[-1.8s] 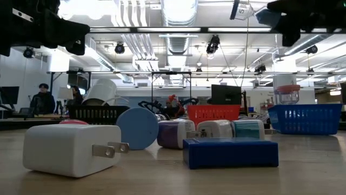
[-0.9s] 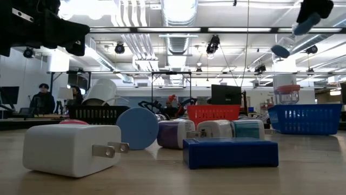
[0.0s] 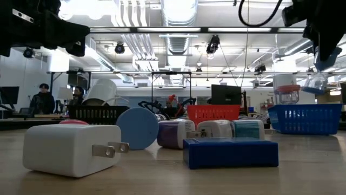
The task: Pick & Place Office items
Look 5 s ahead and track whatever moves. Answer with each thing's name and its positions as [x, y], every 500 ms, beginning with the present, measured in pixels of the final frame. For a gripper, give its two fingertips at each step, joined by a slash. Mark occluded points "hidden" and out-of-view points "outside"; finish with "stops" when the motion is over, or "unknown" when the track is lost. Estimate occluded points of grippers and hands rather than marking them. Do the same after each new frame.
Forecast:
blue-capped sand timer: [321, 75] [312, 86] [306, 97] [305, 102] [305, 106] stops
robot's right gripper: [323, 61]/[319, 63] [316, 72]/[310, 72] [307, 82]/[301, 81] [308, 96]/[300, 94] [307, 102]/[299, 101] [302, 105]/[294, 103] [303, 104]/[294, 102] [308, 104]/[296, 101] [310, 98]/[298, 96] [265, 36]/[261, 48] outside/[251, 5]

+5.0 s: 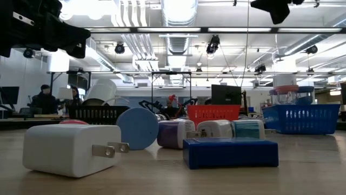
robot's left gripper: [90, 34]/[90, 34] [94, 38]/[93, 38] [94, 39]/[94, 39] [97, 41]/[97, 41] [101, 33]/[101, 33] [102, 28]/[101, 27] [102, 30]/[102, 30] [102, 32]/[101, 32] [102, 34]/[102, 33] [101, 41]/[101, 40] [101, 41]/[101, 41]
robot's right gripper: outside/[251, 5] [261, 11]/[260, 12] [265, 20]/[265, 20] [268, 24]/[267, 25] [268, 30]/[268, 31] [263, 49]/[262, 49] [245, 47]/[245, 47] [243, 27]/[240, 32] [245, 35]/[230, 52] [250, 61]/[232, 76] [226, 49]/[213, 63]

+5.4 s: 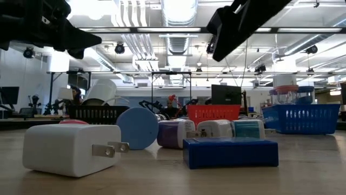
flat dark blue box: [230, 153] [230, 153] [231, 153] [231, 153] [230, 153] [203, 4] hidden [258, 4] [262, 13] [265, 22] [265, 27]
robot's left gripper: [102, 41]/[101, 41] [102, 41]/[101, 41] [103, 46]/[102, 46] [103, 50]/[103, 50] [103, 50]/[103, 50] [103, 51]/[103, 51] [104, 50]/[103, 50] [105, 40]/[105, 40] [105, 39]/[105, 38] [106, 31]/[106, 31] [106, 32]/[106, 31]
robot's right gripper: [245, 36]/[219, 59] [271, 62]/[229, 87] [275, 143]/[235, 135] [262, 154]/[230, 142] [269, 157]/[245, 150] [221, 10]/[208, 24] outside [260, 0]/[254, 10] [265, 18]/[259, 25] [267, 32]/[262, 38] [267, 31]/[262, 38]

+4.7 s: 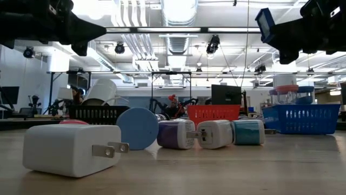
flat dark blue box: [266, 25] [264, 28] [243, 28] [227, 60] [211, 91] [207, 109] [209, 115] hidden hidden hidden hidden
robot's left gripper: [106, 31]/[106, 31] [106, 32]/[106, 31] [107, 32]/[107, 31] [107, 33]/[107, 33] [107, 37]/[106, 36] [107, 37]/[106, 37] stops
robot's right gripper: [267, 31]/[262, 37] [264, 34]/[260, 40] [245, 34]/[244, 38] [218, 65]/[218, 65] [212, 100]/[211, 98] [212, 110]/[210, 107] [219, 116]/[216, 113] [219, 117]/[215, 112] [209, 77]/[206, 77] [226, 3]/[223, 9] outside

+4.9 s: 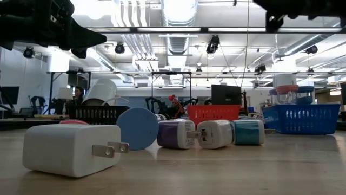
robot's left gripper: [107, 39]/[106, 39] [107, 39]/[106, 39] [107, 40]/[107, 40] [107, 40]/[107, 40] [107, 41]/[107, 40] [107, 41]/[107, 41] [112, 42]/[112, 41] [116, 39]/[116, 39] [120, 29]/[104, 10] [124, 94]/[54, 69] [107, 149]/[19, 165]
robot's right gripper: outside outside [274, 13]/[274, 13] [274, 19]/[274, 19] [274, 19]/[274, 19] [273, 21]/[273, 22] [271, 24]/[271, 24] [271, 24]/[271, 24] [269, 26]/[269, 26] [268, 30]/[268, 30] [268, 34]/[268, 34]

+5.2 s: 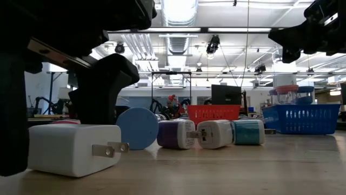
large white wall charger: [73, 151] [64, 152] [58, 75] hidden hidden [86, 35] [85, 38] [83, 42] [81, 45] [82, 32] [89, 17]
robot's left gripper: [108, 154]/[21, 175] [93, 157]/[44, 165] [93, 100]/[38, 87] outside [102, 19]/[96, 8] [94, 36]/[90, 28] [90, 48]/[86, 41] [88, 49]/[82, 43] [88, 49]/[82, 44] [88, 36]/[81, 28] [97, 21]/[95, 13]

